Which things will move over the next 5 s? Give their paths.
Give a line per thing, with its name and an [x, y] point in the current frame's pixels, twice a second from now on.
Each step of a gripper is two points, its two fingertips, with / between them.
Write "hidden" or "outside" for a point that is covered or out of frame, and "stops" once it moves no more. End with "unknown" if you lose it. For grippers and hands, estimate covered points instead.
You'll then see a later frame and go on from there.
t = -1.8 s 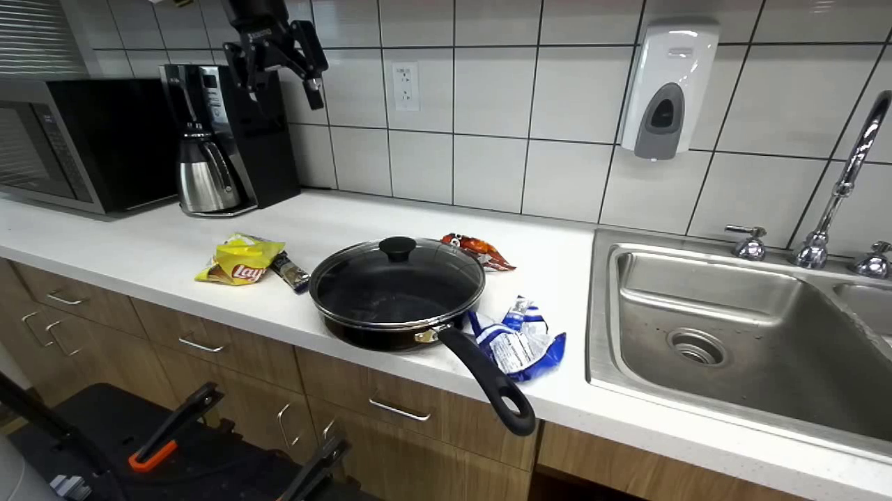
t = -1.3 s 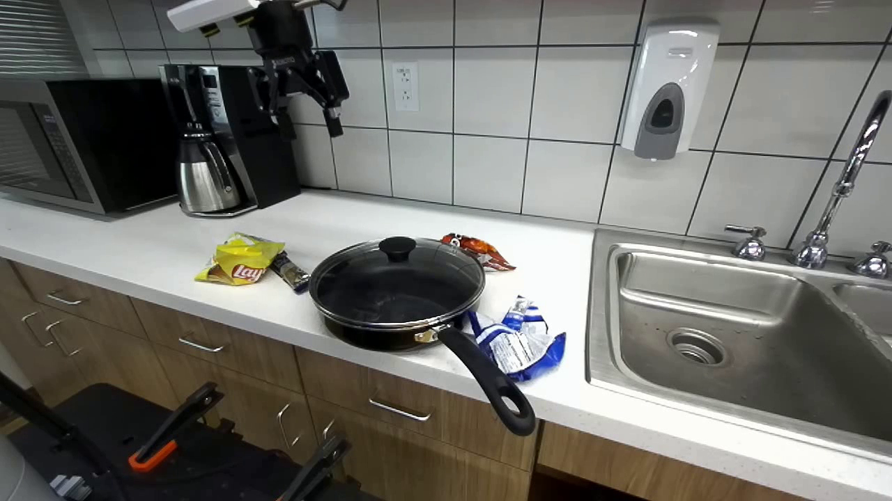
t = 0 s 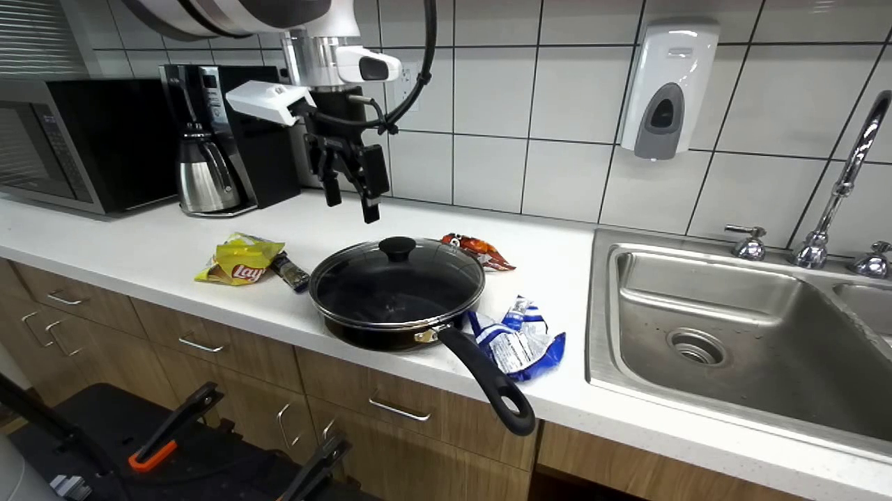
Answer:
glass lid with black knob: [397, 280] [397, 280] [397, 280] [397, 280] [397, 280] [396, 278] [387, 267] [376, 247] [368, 229] [356, 221] [345, 214]
gripper: [370, 220]/[335, 205] [392, 239]/[359, 221] [401, 257]/[369, 238] [409, 261]/[377, 241] [409, 260]/[385, 246] [407, 259]/[386, 246] [399, 246]/[377, 235] [385, 225]/[364, 216] [379, 202]/[358, 196] [367, 194]/[347, 189] [354, 192]/[334, 188]

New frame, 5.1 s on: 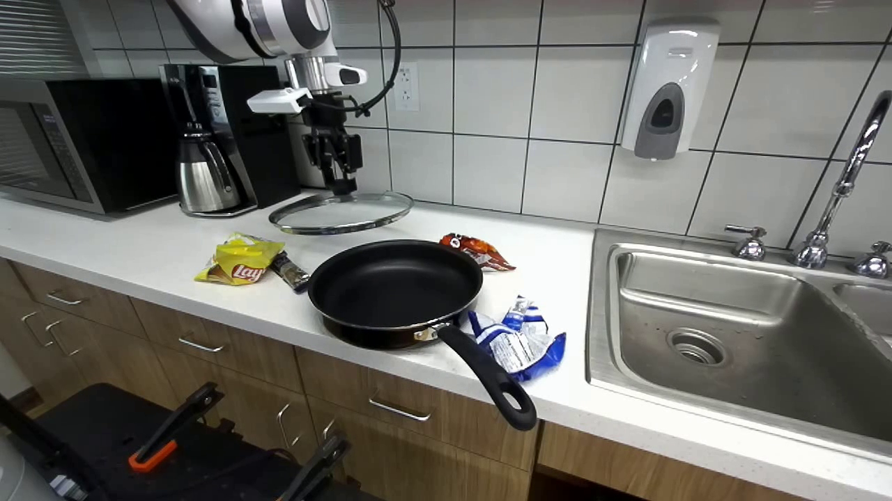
glass lid with black knob: [341, 212] [334, 212] [329, 214] [334, 220] [339, 224] [343, 228] [348, 232] stops
gripper: [351, 191]/[331, 188] [343, 193]/[325, 190] [338, 197]/[320, 194] [341, 203]/[325, 200] [346, 208]/[331, 203] [351, 215]/[338, 209] [357, 221]/[345, 214] [358, 221]/[347, 214] [358, 222]/[347, 214] [357, 209]/[340, 198] [332, 192]/[314, 181]

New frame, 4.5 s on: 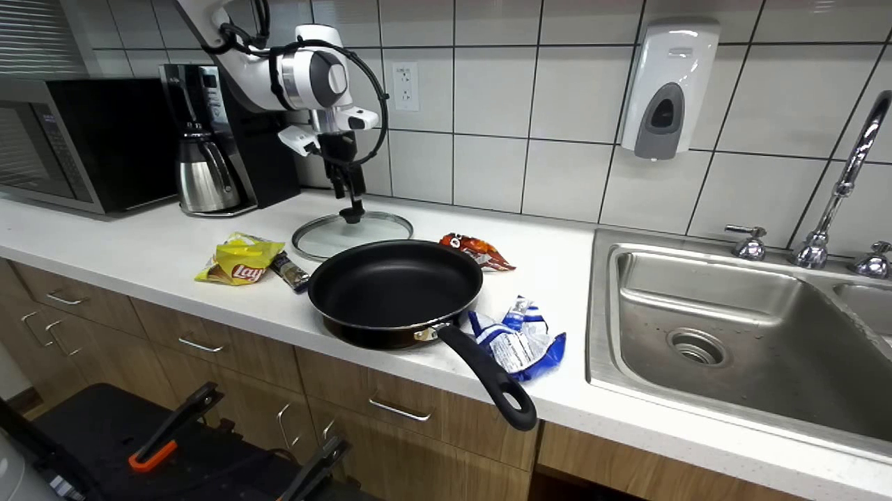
gripper: [357, 211]/[341, 200] [334, 192]/[317, 181] [305, 191]/[286, 181] [280, 191]/[263, 182] [257, 200]/[245, 191] [228, 213]/[226, 204] [207, 230]/[216, 220] [209, 233]/[221, 223] [221, 238]/[235, 228] stops

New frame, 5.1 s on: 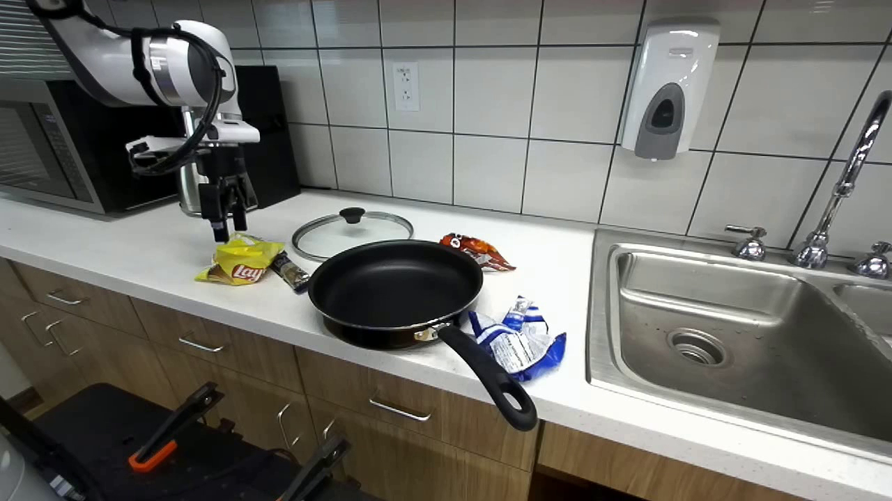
yellow Lay's chip bag: [241, 260] [241, 260] [241, 260] [242, 260] [246, 258] [243, 240] [247, 217] [264, 209] [287, 216] [309, 228] [332, 241]
gripper: [224, 241]/[240, 231] [220, 244]/[240, 235] [224, 245]/[243, 236] [230, 249]/[241, 244] [237, 245]/[237, 245] [232, 231]/[232, 231] [232, 203]/[232, 203] [251, 195]/[251, 195] [275, 200]/[275, 199] [298, 208]/[298, 208] [319, 223]/[319, 223]

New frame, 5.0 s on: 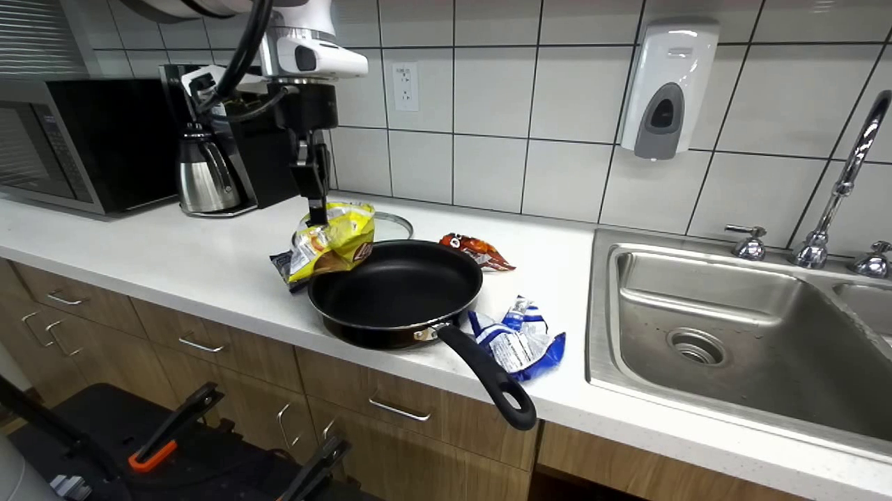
yellow Lay's chip bag: [332, 241] [352, 245] [360, 262] [355, 279] [349, 283] [358, 287] stops
gripper: [319, 223]/[319, 223] [339, 227]/[339, 227] [350, 245]/[350, 244] [339, 271]/[339, 271] [328, 278]/[328, 277] [325, 280]/[326, 272] [322, 264]/[325, 243] [333, 234]/[334, 211] [340, 228]/[341, 206] [344, 230]/[344, 207] [375, 234]/[374, 211]

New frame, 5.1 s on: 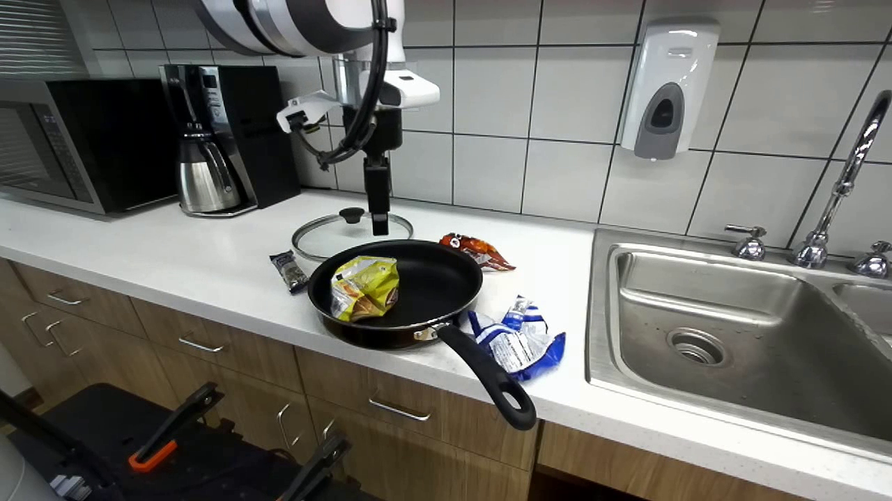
gripper: [381, 234]/[378, 211] [415, 229]/[408, 208] [442, 232]/[434, 211] [461, 236]/[451, 216] [468, 239]/[457, 219] [471, 241]/[460, 222] [470, 246]/[459, 228] [468, 249]/[459, 232] [466, 248]/[463, 241] [468, 242]/[468, 242] [469, 223]/[469, 223]

